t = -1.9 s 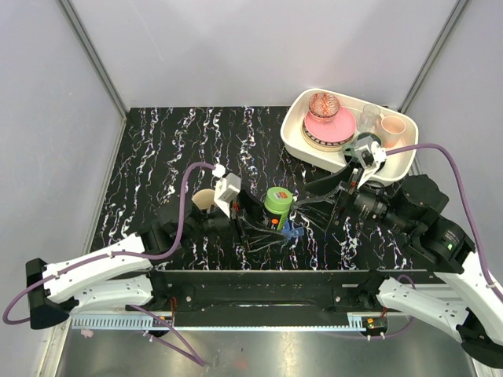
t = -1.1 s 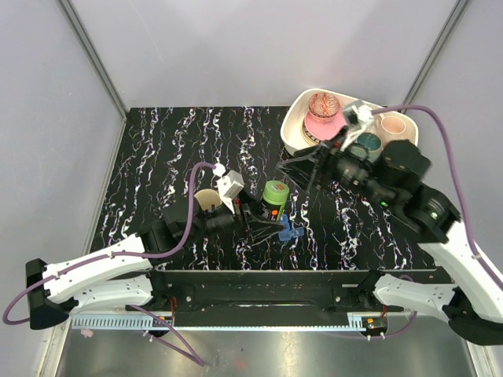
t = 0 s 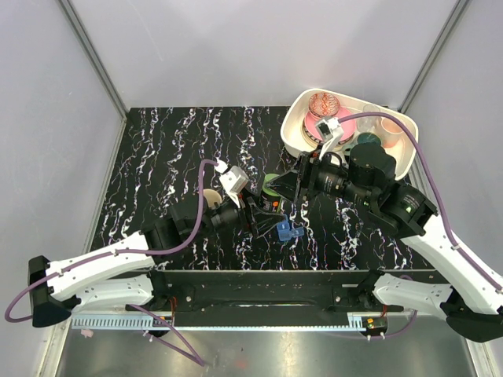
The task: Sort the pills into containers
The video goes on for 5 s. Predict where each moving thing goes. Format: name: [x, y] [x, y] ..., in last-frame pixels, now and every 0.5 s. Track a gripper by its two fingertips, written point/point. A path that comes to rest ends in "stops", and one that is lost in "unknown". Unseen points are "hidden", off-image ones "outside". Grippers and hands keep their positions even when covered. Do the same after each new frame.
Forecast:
green pill bottle with black label: [270, 198] [271, 206] [273, 220] [275, 230] [275, 232] [276, 226] [273, 213] [270, 202] [270, 202] [270, 203] [273, 208]
green bottle cap: [273, 184] [275, 191] [278, 205] [280, 216] [281, 218] [281, 213] [277, 200] [273, 189] [273, 189] [273, 189] [276, 193]
robot's left gripper: [276, 204]/[285, 215] [277, 206]/[286, 218] [286, 229]/[287, 246] [287, 235]/[285, 253] [287, 235]/[285, 254] [285, 234]/[285, 251] [273, 210]/[281, 222] [275, 208]/[284, 219] [275, 207]/[285, 219] [275, 206]/[284, 218] [280, 211]/[287, 224]
robot's right gripper: [267, 184]/[281, 176] [268, 186]/[277, 180] [277, 218]/[279, 203] [279, 226]/[278, 209] [279, 227]/[277, 210] [289, 213]/[292, 183] [283, 164]/[303, 157] [266, 177]/[286, 169] [260, 184]/[277, 177] [262, 185]/[275, 180] [265, 193]/[275, 184]

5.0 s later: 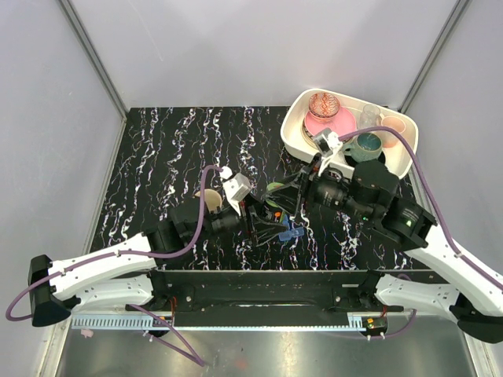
green pill bottle with black label: [273, 208] [275, 222] [278, 229] [281, 228] [278, 223] [276, 220] [275, 220] [274, 222] [274, 225] [274, 228] [274, 231]
green bottle cap: [277, 193] [280, 207] [291, 217] [312, 212] [308, 181] [304, 198] [301, 205] [299, 209] [312, 205] [328, 198] [337, 198]
robot's left gripper: [281, 212]/[288, 225] [289, 227]/[290, 244] [291, 232]/[289, 251] [291, 234]/[290, 251] [278, 228]/[283, 244] [278, 224]/[282, 240] [277, 226]/[282, 242] [276, 227]/[281, 243] [273, 226]/[277, 242] [273, 226]/[279, 241] [271, 234]/[279, 246]
robot's right gripper: [265, 194]/[275, 184] [270, 216]/[273, 199] [276, 224]/[276, 205] [304, 227]/[301, 202] [293, 183]/[307, 174] [295, 201]/[308, 193] [293, 208]/[306, 200] [290, 212]/[303, 204] [289, 214]/[302, 206] [313, 197]/[327, 190] [323, 199]/[339, 194]

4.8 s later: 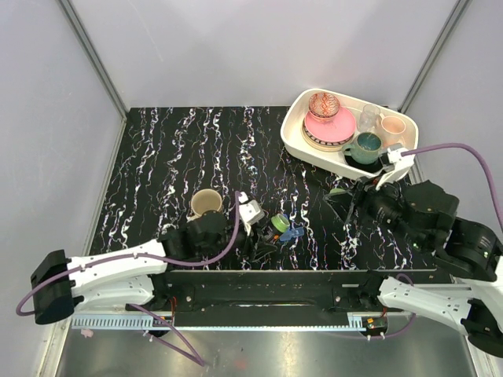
green bottle cap: [338, 195] [335, 203] [333, 207] [333, 208] [335, 209] [337, 209] [339, 209] [341, 209] [343, 209] [349, 209] [353, 210]
robot's left gripper: [270, 233]/[277, 246] [272, 236]/[279, 248] [267, 239]/[275, 250] [262, 242]/[270, 253] [262, 242]/[271, 252] [262, 240]/[270, 252] [260, 241]/[268, 253] [259, 241]/[267, 252] [260, 238]/[267, 250] stops
robot's right gripper: [325, 195]/[340, 190] [324, 205]/[340, 200] [325, 209]/[340, 204] [324, 210]/[339, 205] [327, 210]/[342, 206] [330, 210]/[345, 206] [332, 210]/[348, 206] [332, 210]/[348, 206] [334, 211]/[351, 207] [339, 210]/[355, 207] [345, 210]/[361, 207]

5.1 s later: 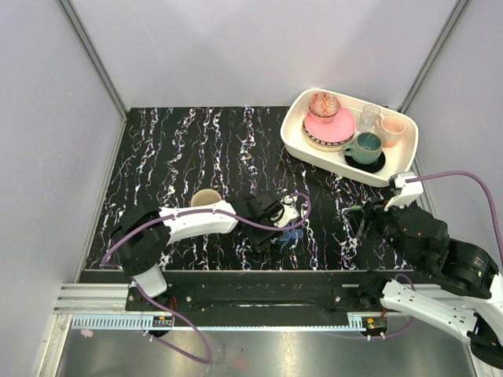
green bottle cap: [354, 210] [357, 210] [359, 210] [360, 210] [361, 210] stops

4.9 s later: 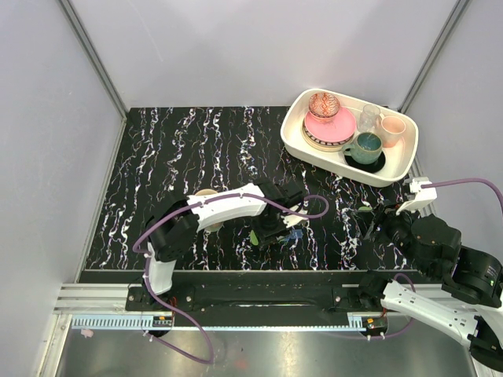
green pill bottle with black label: [268, 233] [268, 233] [270, 231] [270, 231] [270, 232] [270, 232] [270, 219] [259, 161] [270, 163] [297, 201] [314, 219]
green bottle cap: [365, 210] [365, 210] [365, 210] [366, 210] [366, 210] [366, 210] [375, 210] [385, 210] [383, 198] [358, 187] [327, 197]
robot's left gripper: [256, 236]/[262, 249] [256, 236]/[262, 249] [258, 233]/[264, 246] [258, 234]/[264, 247] [258, 234]/[263, 247] [259, 234]/[264, 247] [261, 224]/[267, 238] [267, 150]/[282, 162] [259, 146]/[273, 157] [309, 223]/[314, 239] [321, 221]/[324, 239]
robot's right gripper: [354, 211]/[370, 209] [354, 211]/[370, 209] [354, 211]/[370, 209] [355, 211]/[371, 209] [355, 211]/[371, 210] [355, 211]/[371, 210] [364, 209]/[380, 208] [376, 209]/[391, 207] [374, 209]/[389, 207] [340, 179]/[355, 172] [312, 198]/[323, 186]

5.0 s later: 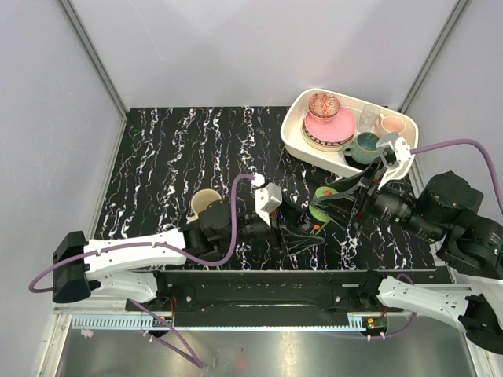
green pill bottle with black label: [314, 219] [313, 220] [311, 226] [310, 235] [309, 243] [307, 250] [305, 243] [301, 224] [294, 199] [297, 174] [296, 169]
green bottle cap: [325, 199] [323, 203] [321, 211] [320, 222] [318, 232] [319, 243] [316, 234] [310, 211] [304, 181] [306, 154] [303, 147]
robot's left gripper: [321, 220]/[325, 238] [321, 219]/[325, 237] [323, 222]/[325, 241] [326, 233]/[323, 253] [325, 243]/[318, 264] [324, 252]/[316, 274] [322, 243]/[316, 265] [318, 226]/[318, 248] [301, 191]/[311, 210] [300, 168]/[314, 182] [299, 160]/[313, 173]
robot's right gripper: [311, 199]/[322, 187] [309, 205]/[318, 191] [306, 211]/[312, 194] [310, 229]/[311, 206] [307, 245]/[304, 218] [310, 258]/[303, 231] [305, 246]/[301, 221] [299, 226]/[301, 204] [289, 185]/[300, 172] [293, 153]/[309, 149] [294, 142]/[311, 140]

